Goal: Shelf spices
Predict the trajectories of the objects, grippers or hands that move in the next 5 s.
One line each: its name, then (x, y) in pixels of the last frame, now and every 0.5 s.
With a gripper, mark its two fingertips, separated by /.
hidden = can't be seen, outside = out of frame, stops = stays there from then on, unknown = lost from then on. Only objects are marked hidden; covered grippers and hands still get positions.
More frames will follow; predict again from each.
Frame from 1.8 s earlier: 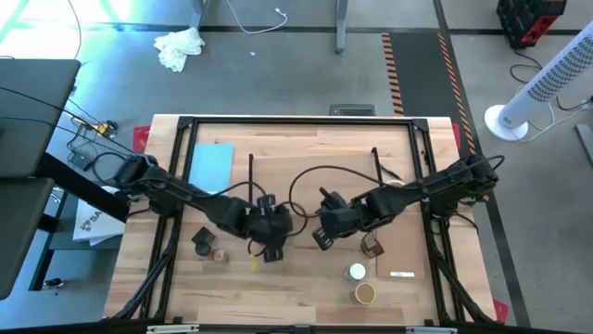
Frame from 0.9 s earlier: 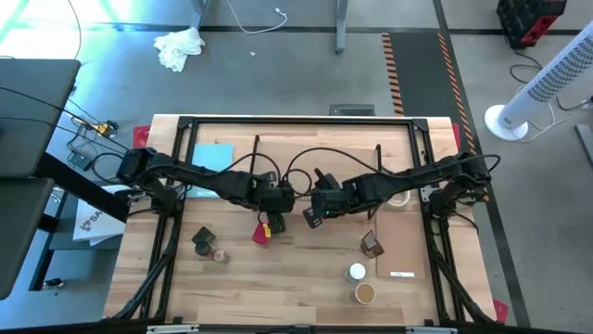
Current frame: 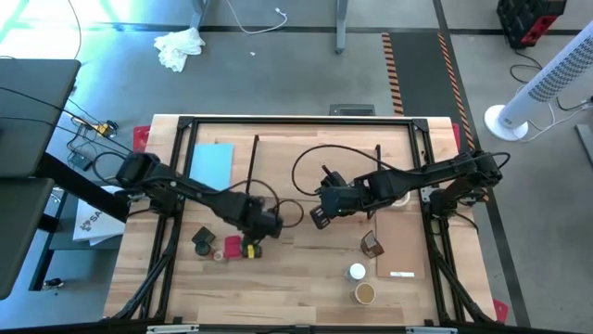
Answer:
brown spice box: (372, 245) (372, 245) (372, 245) (372, 246) (372, 247) (371, 248) (370, 249) hidden hidden (361, 265) (361, 265)
robot's left gripper: (261, 233)/(261, 233) (262, 233)/(262, 233) (271, 215)/(271, 215) (271, 206)/(271, 206) (272, 207)/(272, 207) (272, 205)/(272, 205) (272, 205)/(272, 205) (272, 206)/(272, 206) (268, 220)/(268, 220) (246, 176)/(246, 176) (262, 140)/(262, 140)
robot's right gripper: (320, 206)/(320, 206) (316, 204)/(316, 204) (374, 233)/(374, 233) (388, 242)/(388, 242) (374, 231)/(374, 231) (371, 234)/(371, 234) (363, 243)/(363, 243) (363, 255)/(363, 255) (360, 259)/(360, 259) (351, 225)/(351, 225) (358, 151)/(358, 151)

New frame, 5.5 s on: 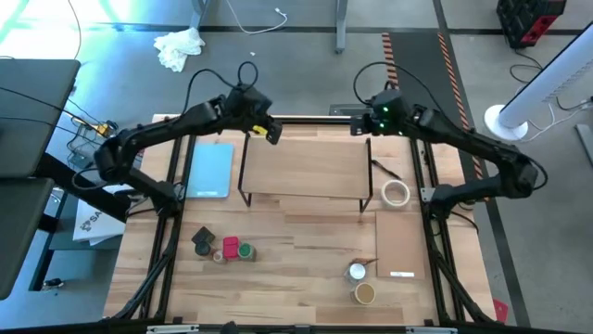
wooden shelf with black legs: (307, 167) (307, 167) (307, 167) (309, 175) (309, 183) (309, 185) stops
robot's left gripper: (282, 125)/(282, 125) (277, 123)/(277, 123) (273, 133)/(273, 133) (275, 143)/(275, 143) (274, 152)/(274, 152) (277, 136)/(277, 136) (237, 165)/(238, 168) (245, 172)/(249, 183) (254, 172)/(259, 183) (240, 147)/(246, 158) (234, 143)/(240, 154)
robot's right gripper: (354, 124)/(354, 124) (346, 128)/(346, 128) (344, 129)/(344, 129) (347, 142)/(347, 142) (341, 156)/(341, 156) (341, 143)/(341, 143) (341, 118)/(341, 118) (353, 199)/(353, 199) (381, 257)/(379, 244) (374, 267)/(371, 247) (375, 272)/(375, 253)

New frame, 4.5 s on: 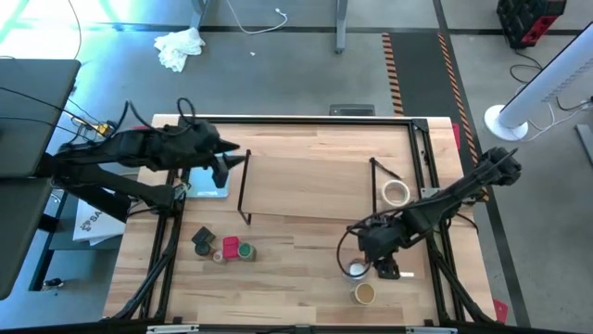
brown spice box: (361, 265) (361, 265) (361, 265) (361, 265) (361, 265) (361, 265) (361, 265) hidden hidden (350, 219) (342, 172)
robot's left gripper: (240, 147)/(246, 158) (234, 143)/(240, 154) (234, 140)/(240, 151) (233, 138)/(239, 149) (231, 133)/(238, 144) stops
robot's right gripper: (374, 267)/(371, 247) (375, 272)/(375, 253) (374, 269)/(373, 252) (373, 260)/(373, 256) (374, 243)/(374, 243) (370, 266)/(371, 257) (368, 270)/(369, 252) (368, 266)/(368, 254) (372, 262)/(372, 262) (359, 214)/(359, 214) (343, 180)/(343, 180)

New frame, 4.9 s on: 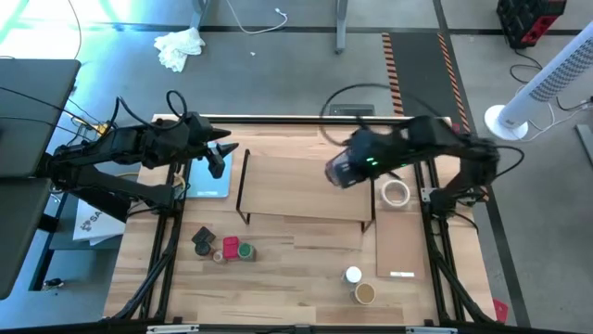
brown spice box: (339, 172) (354, 175) (367, 177) (366, 180) (365, 183) (365, 181) (365, 184) (365, 184) (365, 184) hidden hidden
robot's left gripper: (231, 132)/(238, 143) (233, 136)/(239, 148) (234, 138)/(239, 151) (234, 131)/(241, 142) (236, 132)/(242, 144) (235, 134)/(241, 145) (234, 135)/(240, 147) (234, 135)/(240, 147) (233, 134)/(240, 145) (243, 128)/(248, 136) (250, 157)/(254, 165)
robot's right gripper: (348, 175)/(348, 175) (342, 175)/(342, 175) (380, 177)/(380, 177) (371, 179)/(371, 179) (369, 185)/(369, 185) (369, 182)/(369, 182) (366, 180)/(372, 180) (368, 180)/(374, 179) (379, 169)/(385, 168) (364, 142)/(366, 139) (333, 195)/(332, 186)

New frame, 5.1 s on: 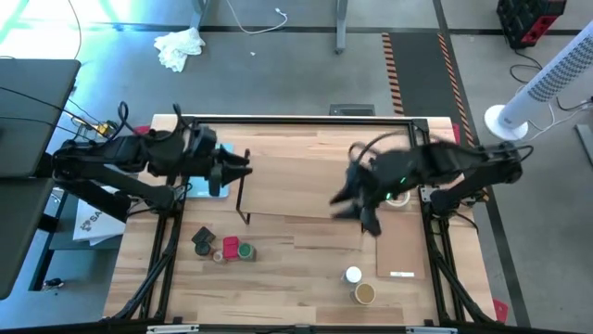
robot's left gripper: (250, 161)/(253, 170) (232, 177)/(231, 189) (231, 171)/(230, 183) (235, 173)/(235, 185) (240, 180)/(241, 191) (240, 180)/(241, 191) (240, 180)/(241, 192) (248, 193)/(249, 206) (249, 197)/(250, 209) (251, 196)/(252, 208) (259, 192)/(259, 205)
robot's right gripper: (331, 216)/(330, 203) (359, 306)/(364, 284) (354, 294)/(368, 275) (363, 306)/(376, 287) (357, 309)/(369, 290) (358, 307)/(371, 287) (359, 297)/(380, 291) (347, 295)/(369, 295) (353, 297)/(375, 297) (356, 296)/(373, 295) (370, 319)/(388, 315)

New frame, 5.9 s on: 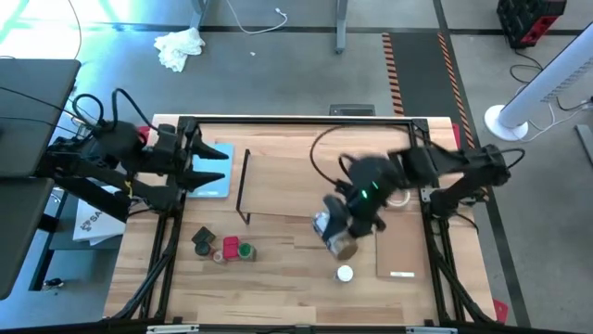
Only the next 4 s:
spice canister with tan lid: (335, 236) (322, 198) (308, 171) (298, 165) (294, 167) (292, 175) (290, 185) (291, 189) (288, 190)
robot's left gripper: (229, 157)/(225, 175) (233, 163)/(230, 180) (253, 141)/(255, 157) (271, 131)/(266, 137) (280, 133)/(269, 138) (286, 150)/(276, 154) (284, 162)/(272, 166) (287, 171)/(276, 175) (285, 175)/(274, 179)
robot's right gripper: (324, 239)/(339, 243) (321, 178)/(336, 187) (302, 173)/(308, 181) (300, 162)/(295, 168) (296, 172)/(293, 178) (293, 182)/(291, 187) (291, 187)/(290, 192) stops

